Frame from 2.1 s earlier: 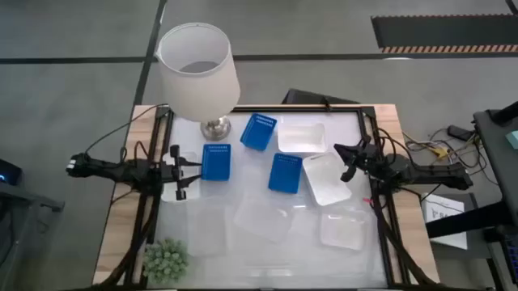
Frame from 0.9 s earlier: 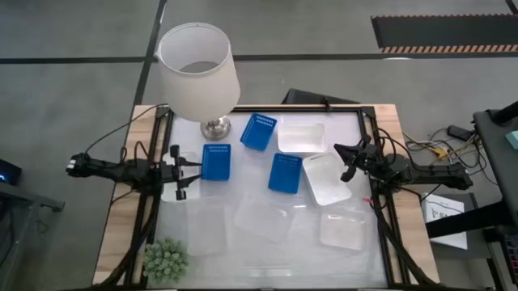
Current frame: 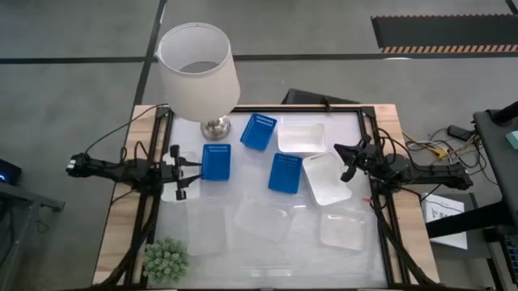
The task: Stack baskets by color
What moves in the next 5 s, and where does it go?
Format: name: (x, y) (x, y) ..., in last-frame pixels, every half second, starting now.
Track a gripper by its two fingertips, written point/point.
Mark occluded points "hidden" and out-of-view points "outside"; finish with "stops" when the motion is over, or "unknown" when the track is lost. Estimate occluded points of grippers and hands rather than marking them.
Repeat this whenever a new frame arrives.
robot's left gripper: (203, 165)/(203, 174) (203, 165)/(203, 174) (203, 165)/(203, 174) (195, 158)/(194, 166) (180, 147)/(180, 155) stops
robot's right gripper: (333, 146)/(333, 146) (333, 146)/(333, 146) (332, 148)/(332, 148) (332, 148)/(332, 148) (340, 159)/(340, 159) (324, 156)/(324, 156) (290, 177)/(290, 177) (276, 209)/(276, 209) (269, 233)/(269, 229) (257, 241)/(256, 227) (254, 241)/(255, 229)

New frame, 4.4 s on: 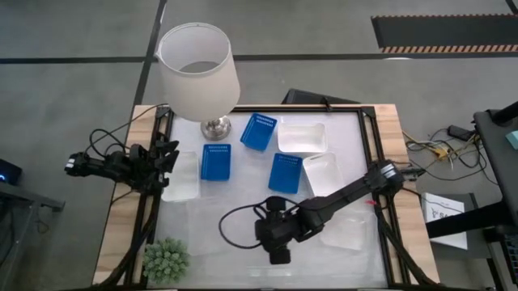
clear plastic container: (264, 217) (264, 217) (264, 217) (267, 217) (284, 215) (326, 223) (351, 231) stops
robot's right gripper: (263, 240)/(262, 227) (254, 237)/(254, 226) (254, 239)/(254, 230) (255, 234)/(255, 234) (269, 229)/(269, 229) (312, 235)/(312, 235) (343, 263)/(343, 263) (357, 247)/(357, 247) (355, 246)/(355, 246) (354, 250)/(354, 250) (353, 253)/(354, 246)

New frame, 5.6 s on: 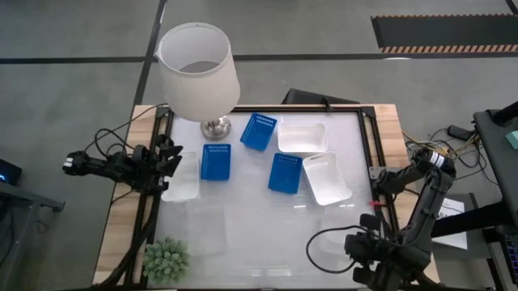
robot's left gripper: (184, 148)/(184, 156) (184, 148)/(184, 156) (188, 149)/(188, 157) (206, 154)/(205, 161) (237, 161)/(238, 169) (263, 176)/(266, 182) (274, 182)/(279, 188) (276, 181)/(282, 185) (275, 177)/(281, 180) (269, 168)/(276, 171) (270, 169)/(276, 172)
robot's right gripper: (350, 251)/(350, 249) (343, 252)/(343, 251) (335, 245)/(336, 236) (324, 224)/(325, 220) (320, 212)/(320, 210) (332, 200)/(333, 198) (355, 185)/(355, 183) (363, 173)/(363, 171) (366, 168)/(366, 166) stops

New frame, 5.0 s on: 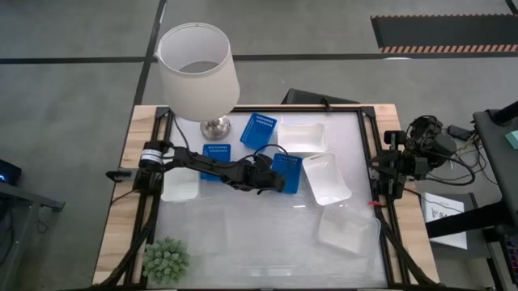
blue plastic basket: (285, 173) (284, 174) (279, 175) (252, 166) (219, 158) (218, 158) stops
robot's left gripper: (270, 169)/(276, 172) (271, 171)/(274, 173) (272, 171)/(272, 171) (235, 159)/(236, 159) (206, 157)/(206, 157) (205, 159)/(205, 159) (204, 159)/(206, 160) (204, 158)/(210, 160) (216, 168)/(220, 173) (214, 172)/(215, 179) (219, 173)/(220, 178)

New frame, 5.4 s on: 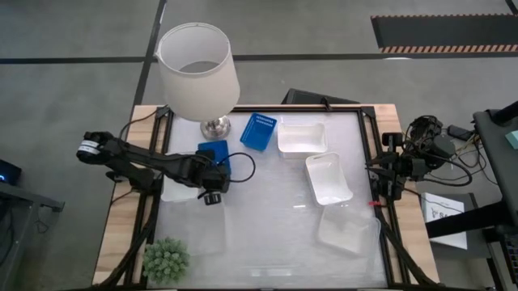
blue plastic basket: (258, 132) (258, 132) (258, 132) (258, 132) (258, 132) (258, 132) (259, 133) (256, 143) (252, 155) (239, 157) (223, 156)
robot's left gripper: (221, 177)/(221, 177) (219, 175)/(219, 175) (221, 174)/(222, 177) (258, 165)/(260, 171) (265, 147)/(266, 153) (264, 143)/(265, 149) (264, 147)/(264, 152) (267, 152)/(267, 152) (269, 164)/(269, 164) (234, 175)/(234, 175) (231, 172)/(231, 172)

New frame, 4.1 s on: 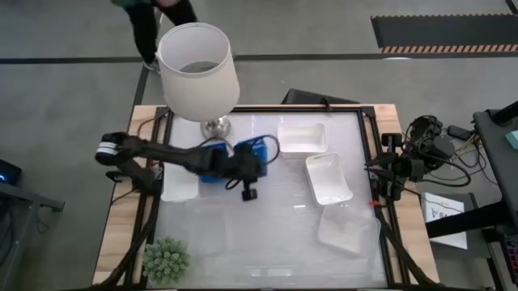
blue plastic basket: (251, 158) (235, 157) (220, 156) (213, 156) (213, 158) (214, 162) stops
robot's left gripper: (265, 172)/(265, 172) (233, 175)/(233, 175) (231, 172)/(231, 172) (230, 173)/(230, 173) (229, 174)/(229, 174) (229, 172)/(229, 176) (237, 172)/(238, 178) (263, 187)/(264, 193) (249, 204)/(250, 210) (236, 205)/(238, 210) (229, 228)/(232, 232)
robot's right gripper: (362, 173)/(362, 170) (362, 173)/(362, 171) (362, 173)/(362, 170) (362, 173)/(362, 170) (362, 173)/(362, 171) (362, 173)/(362, 171) (362, 173)/(362, 171) (362, 173)/(362, 171) (347, 185)/(346, 183) (338, 191)/(338, 189) (334, 191)/(334, 189)

